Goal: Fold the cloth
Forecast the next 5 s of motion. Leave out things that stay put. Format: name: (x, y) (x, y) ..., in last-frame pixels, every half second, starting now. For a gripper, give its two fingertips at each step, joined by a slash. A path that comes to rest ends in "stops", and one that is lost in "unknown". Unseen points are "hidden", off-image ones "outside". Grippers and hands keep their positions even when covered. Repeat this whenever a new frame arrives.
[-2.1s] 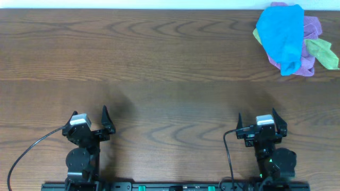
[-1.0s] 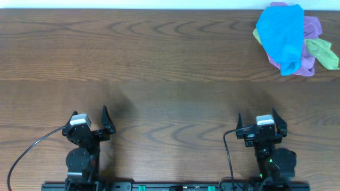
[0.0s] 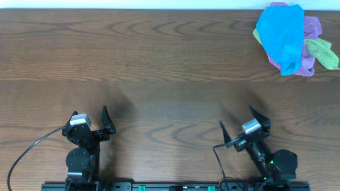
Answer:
blue cloth: (282, 36) (282, 36) (282, 36) (282, 36) (282, 36) (282, 36) (281, 37) (286, 31) (287, 26) (274, 11) (256, 13)
robot's right gripper: (219, 124)/(245, 108) (233, 110)/(262, 102) (265, 70)/(291, 81) (279, 25)/(304, 38) (288, 32)/(311, 44) (280, 42)/(299, 52) (281, 61)/(281, 61) (295, 47)/(295, 47) (299, 38)/(299, 38) (284, 3)/(284, 3) outside

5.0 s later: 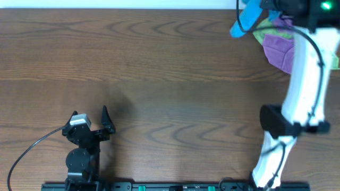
blue cloth: (256, 13) (247, 49) (221, 73) (178, 80) (156, 99) stops
robot's left gripper: (78, 110)/(105, 107) (78, 110)/(105, 107) (78, 110)/(105, 107) (78, 110)/(105, 107) (78, 110)/(105, 107) (78, 110)/(105, 107) (78, 110)/(105, 107) (89, 109)/(113, 108) (115, 112)/(132, 118) (121, 115)/(136, 121) (118, 109)/(135, 110)
robot's right gripper: outside (263, 33)/(263, 33) (244, 81)/(244, 81) (195, 69)/(222, 61) (202, 77)/(230, 69) (196, 97)/(210, 92) (192, 103)/(212, 96) (191, 106)/(216, 97) (200, 99)/(224, 93) (197, 98)/(220, 91) (196, 95)/(219, 88)

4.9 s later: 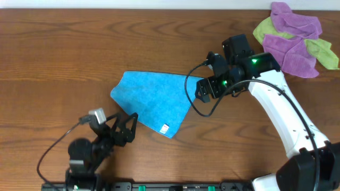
blue cloth: (156, 99) (156, 99) (156, 99) (156, 99) (156, 99) (156, 99) (156, 99) (157, 99) (159, 101) (162, 103) (164, 103)
robot's left gripper: (120, 113)/(136, 116) (117, 90)/(136, 86) (108, 86)/(130, 82) (109, 93)/(129, 91) (111, 92)/(127, 91) (110, 89)/(127, 88) (107, 85)/(122, 81) (117, 88)/(127, 83) (120, 106)/(129, 98) (131, 111)/(135, 108) (133, 111)/(135, 110)
robot's right gripper: (196, 95)/(219, 88) (205, 86)/(228, 80) (210, 78)/(230, 78) (202, 105)/(219, 107) (190, 100)/(206, 99) (190, 104)/(206, 104) (190, 105)/(206, 106) (190, 106)/(206, 106) (190, 104)/(206, 104) (200, 106)/(215, 108) (195, 119)/(204, 119)

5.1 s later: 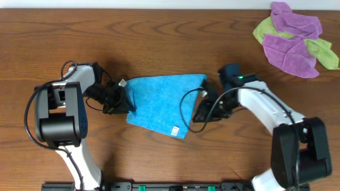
blue cloth: (164, 103) (164, 103) (165, 103) (165, 103) (167, 105) (174, 109) (188, 109) (188, 110) (189, 110) stops
robot's left gripper: (134, 111)/(135, 110) (135, 111)/(135, 111) (141, 112)/(141, 112) (141, 111)/(142, 111) (141, 112)/(141, 112) (157, 119)/(157, 119) (163, 121)/(163, 121) (164, 118)/(164, 118) (162, 119)/(162, 119) (162, 123)/(162, 122) (162, 125)/(164, 125)
robot's right gripper: (193, 121)/(195, 121) (184, 125)/(184, 125) (182, 121)/(182, 121) (181, 126)/(181, 126) (185, 131)/(185, 131) (193, 137)/(193, 137) (213, 131)/(213, 131) (210, 136)/(224, 134) (205, 111)/(230, 108) (215, 107)/(221, 106) (213, 108)/(225, 106)

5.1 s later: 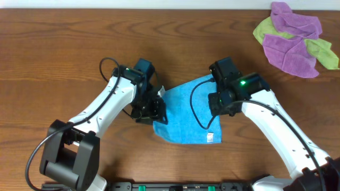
robot's left gripper: (155, 124)/(168, 124) (143, 117)/(165, 118) (135, 101)/(156, 99) (140, 105)/(159, 100) (142, 103)/(160, 99) (141, 101)/(159, 96) (141, 101)/(160, 96) (145, 109)/(159, 101) (144, 109)/(153, 101) (146, 107)/(154, 98) (150, 96)/(159, 91)
robot's right gripper: (213, 108)/(226, 106) (211, 111)/(222, 109) (214, 96)/(229, 95) (212, 95)/(226, 95) (208, 97)/(220, 99) (197, 109)/(197, 109) (202, 110)/(202, 110) (203, 111)/(203, 111) (200, 112)/(200, 112) stops

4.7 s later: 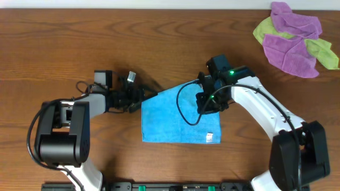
robot's left gripper: (148, 103)/(156, 96) (150, 85)/(160, 82) (155, 80)/(161, 79) (157, 86)/(162, 84) (157, 86)/(162, 84) (157, 87)/(162, 85) (145, 97)/(150, 91) (146, 114)/(151, 106) (141, 125)/(146, 120) (141, 134)/(145, 130) (140, 130)/(146, 129)
robot's right gripper: (198, 112)/(198, 112) (198, 112)/(198, 112) (201, 113)/(201, 113) (208, 126)/(208, 126) (208, 132)/(208, 132) (208, 134)/(208, 134) (200, 120)/(216, 121) (213, 115)/(230, 117) (215, 123)/(231, 126) (214, 128)/(230, 133) (215, 132)/(230, 139)

